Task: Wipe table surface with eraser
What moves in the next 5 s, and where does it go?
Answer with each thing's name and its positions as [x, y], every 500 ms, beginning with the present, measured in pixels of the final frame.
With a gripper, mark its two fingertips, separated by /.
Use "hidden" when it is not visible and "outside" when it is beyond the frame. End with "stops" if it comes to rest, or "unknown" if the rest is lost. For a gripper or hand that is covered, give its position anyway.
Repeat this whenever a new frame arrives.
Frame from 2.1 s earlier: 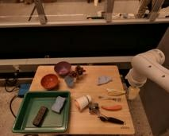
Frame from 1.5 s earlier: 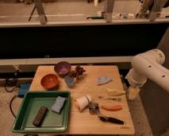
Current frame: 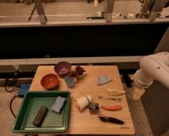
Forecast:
robot's right gripper: [135, 98]/[131, 79] [137, 99]/[134, 80] [138, 98]/[135, 80] [138, 98]/[136, 80] [138, 97]/[137, 79] [138, 96]/[137, 78] [136, 96]/[133, 78] [121, 99]/[114, 79] [110, 99]/[98, 82] [102, 100]/[88, 84] [104, 99]/[90, 84]

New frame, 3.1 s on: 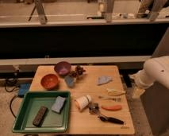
robot's right gripper: [134, 97]/[131, 78] [118, 99]/[110, 80] [109, 99]/[95, 83] [102, 99]/[88, 84] [104, 98]/[89, 84] [105, 96]/[90, 82] [103, 93]/[88, 80] [102, 92]/[87, 79] [103, 89]/[88, 78] [102, 88]/[87, 77] [102, 87]/[85, 78]

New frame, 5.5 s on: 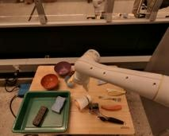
robot's right gripper: [87, 90]/[68, 84] [77, 94]/[56, 91] [71, 98]/[49, 96] [66, 97]/[45, 95] [64, 100]/[42, 100] [62, 102]/[41, 102] [61, 103]/[40, 104] [61, 105]/[41, 106] [61, 107]/[42, 109] [59, 107]/[39, 108] [53, 107]/[33, 110]

